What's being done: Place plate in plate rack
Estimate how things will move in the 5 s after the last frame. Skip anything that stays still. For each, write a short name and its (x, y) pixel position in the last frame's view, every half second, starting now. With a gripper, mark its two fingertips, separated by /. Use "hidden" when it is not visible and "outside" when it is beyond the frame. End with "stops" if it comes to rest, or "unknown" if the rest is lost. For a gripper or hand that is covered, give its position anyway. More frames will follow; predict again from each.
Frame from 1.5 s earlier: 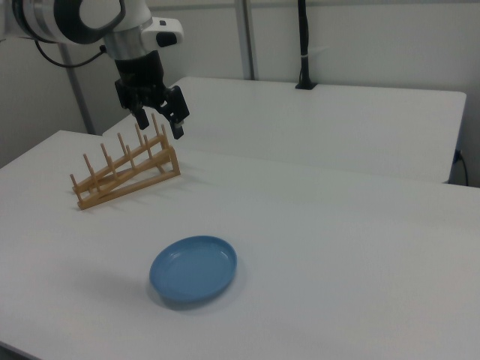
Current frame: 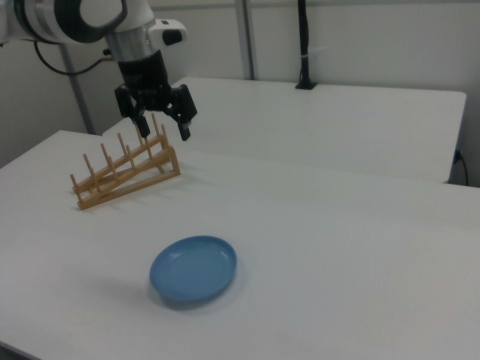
blue plate: (193, 270) (193, 270) (193, 270) (194, 269) (194, 250) (195, 231) (179, 185) (163, 140) (147, 96) (128, 96) (124, 106)
gripper: (185, 138)/(149, 135) (238, 194)/(199, 193) (263, 252)/(227, 249) (265, 265)/(234, 262) (238, 257)/(231, 255) (231, 226)/(229, 226) (196, 137)/(194, 137) (173, 95)/(172, 95) (152, 76)/(151, 77) (129, 72)/(128, 73) (128, 92)/(127, 92)

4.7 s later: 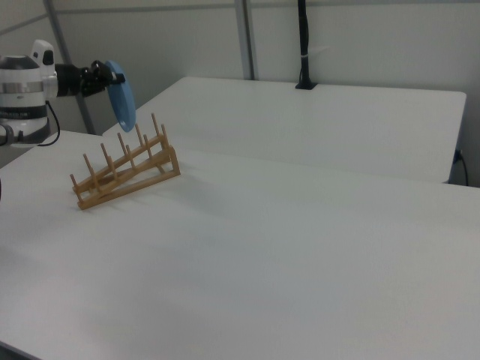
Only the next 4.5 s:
blue plate: (121, 96) (127, 112) (132, 129) (134, 134) stops
gripper: (124, 78)/(124, 79) (130, 95)/(129, 96) (134, 103)/(132, 106) (136, 95)/(127, 110) (122, 65)/(107, 73) (102, 70)/(86, 66) (90, 107)/(69, 97) (152, 125)/(118, 115) (170, 132)/(135, 123) (175, 136)/(141, 127)

